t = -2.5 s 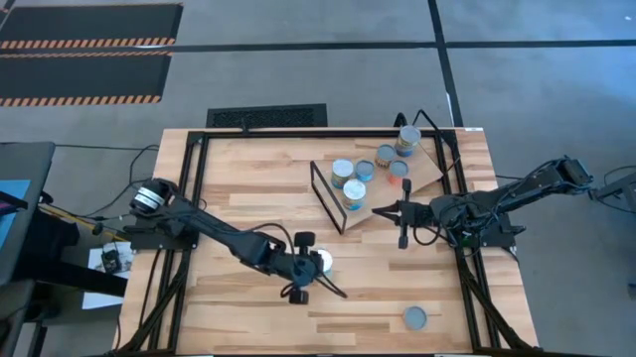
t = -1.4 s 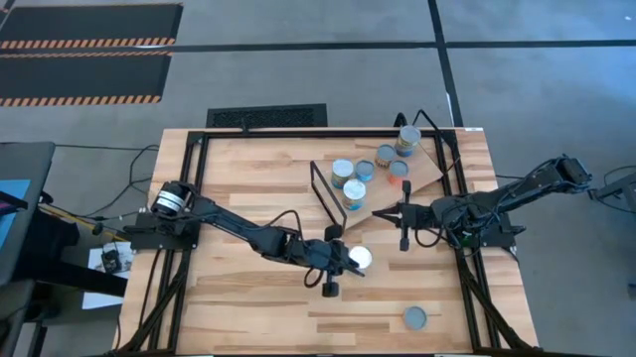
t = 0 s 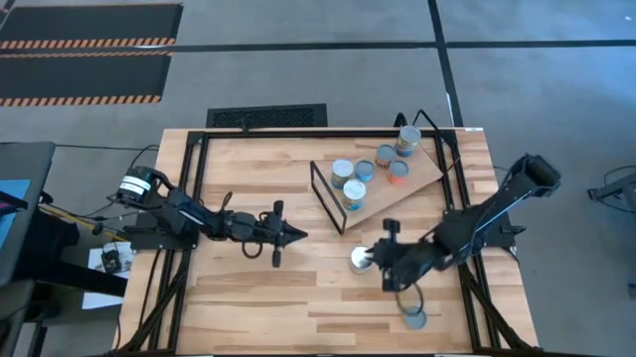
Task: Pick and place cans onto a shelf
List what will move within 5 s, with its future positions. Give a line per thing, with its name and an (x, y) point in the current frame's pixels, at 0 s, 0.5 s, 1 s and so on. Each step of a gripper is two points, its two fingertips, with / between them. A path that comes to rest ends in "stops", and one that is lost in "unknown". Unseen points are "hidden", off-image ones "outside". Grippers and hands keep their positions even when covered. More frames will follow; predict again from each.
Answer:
tall can with yellow label: (361, 260) (361, 260) (363, 253) (380, 237) hidden hidden hidden hidden hidden (422, 157) (422, 157)
robot's right gripper: (365, 259)/(365, 253) (360, 272)/(361, 261) (360, 262)/(360, 259) (372, 251)/(372, 251) (411, 203)/(412, 203) (425, 168)/(425, 168) (420, 158)/(420, 158) (418, 155)/(418, 155) (418, 158)/(422, 153) (392, 178)/(393, 177) (390, 229)/(390, 228)

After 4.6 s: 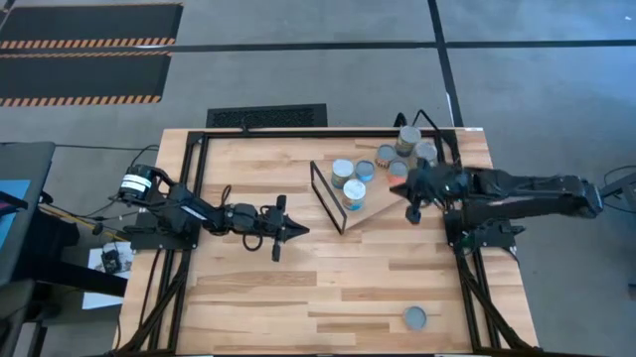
short can with orange label: (414, 318) (414, 318) (414, 318) hidden (415, 313) (411, 277) (394, 221) hidden hidden hidden hidden
robot's right gripper: (390, 188)/(390, 188) (389, 241)/(389, 240) (393, 289)/(393, 285) (410, 332)/(411, 318) (413, 333)/(414, 323) (413, 290)/(413, 289) (389, 222)/(389, 221) (379, 199)/(378, 198) (378, 195)/(377, 192) stops

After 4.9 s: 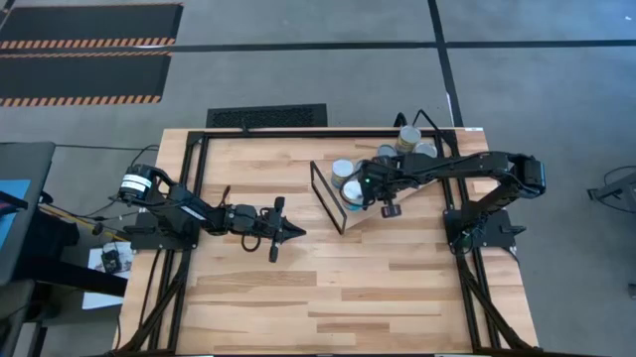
robot's left gripper: (306, 233)/(306, 233) (306, 233)/(306, 233) (305, 241)/(305, 241) (300, 225)/(300, 225) (287, 213)/(287, 213) (272, 204)/(272, 204) (260, 199)/(260, 199) (249, 203)/(249, 203) (249, 196)/(249, 196) stops
robot's right gripper: (376, 193)/(375, 189) (375, 194)/(374, 187) (378, 194)/(378, 193) (382, 193)/(382, 192) (397, 182)/(397, 181) stops

